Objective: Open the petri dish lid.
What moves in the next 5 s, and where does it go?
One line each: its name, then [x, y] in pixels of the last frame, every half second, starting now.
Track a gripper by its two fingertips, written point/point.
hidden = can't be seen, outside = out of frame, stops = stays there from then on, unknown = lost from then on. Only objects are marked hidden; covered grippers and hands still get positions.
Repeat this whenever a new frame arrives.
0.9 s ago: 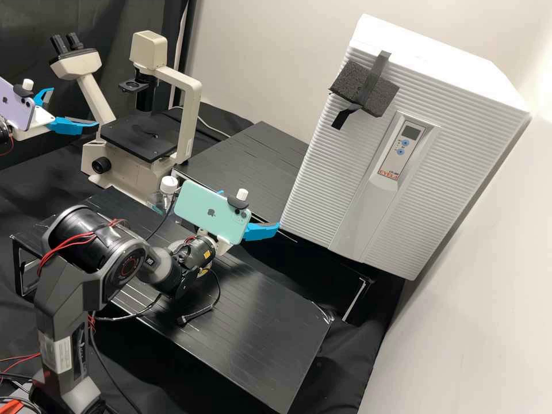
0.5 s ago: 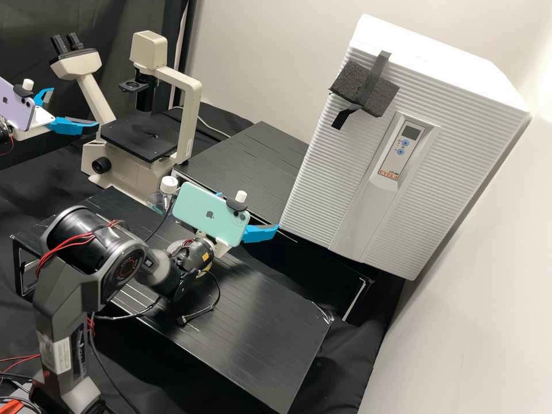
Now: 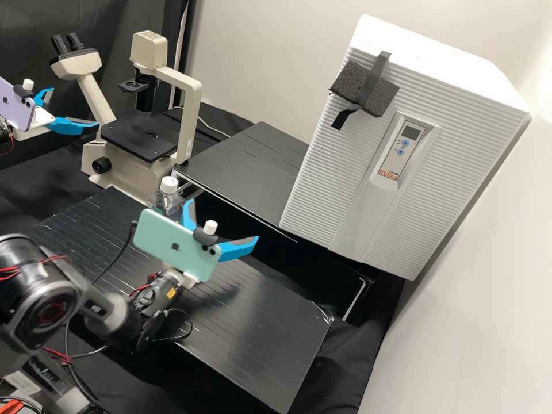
clear petri dish lid: hidden [187, 256] [187, 256] [187, 256] [187, 256] [187, 256] [188, 256] [188, 256] [184, 250] [181, 246] [178, 251]
robot's right gripper: [251, 244]/[189, 208] [236, 251]/[169, 223] [230, 257]/[161, 233] [229, 263]/[161, 239] [227, 264]/[159, 241] [220, 260]/[169, 242] [219, 261]/[169, 244] [219, 262]/[169, 244] [215, 256]/[164, 239] [211, 251]/[159, 237] [217, 264]/[147, 242]

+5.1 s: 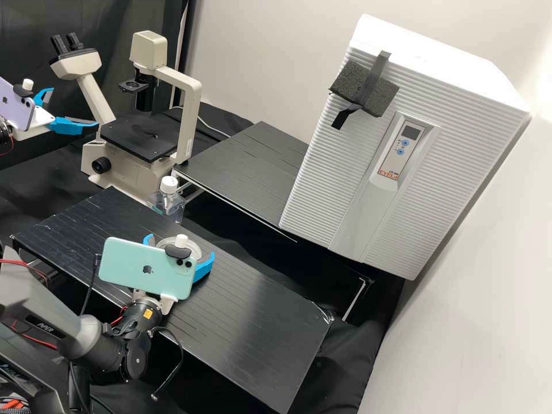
clear petri dish lid: [178, 252] [177, 252] [177, 253] [177, 253] [177, 253] [177, 249] [194, 249] [219, 261] [226, 272] [233, 283] [237, 290]
robot's right gripper: [217, 264]/[147, 243] [216, 260]/[145, 241] [214, 258]/[143, 240] [209, 257]/[157, 242] [209, 257]/[157, 242] [209, 257]/[157, 242] [215, 250]/[163, 234] [260, 293]/[219, 257] [270, 317]/[219, 263] [270, 315]/[218, 261] [279, 302]/[227, 245]

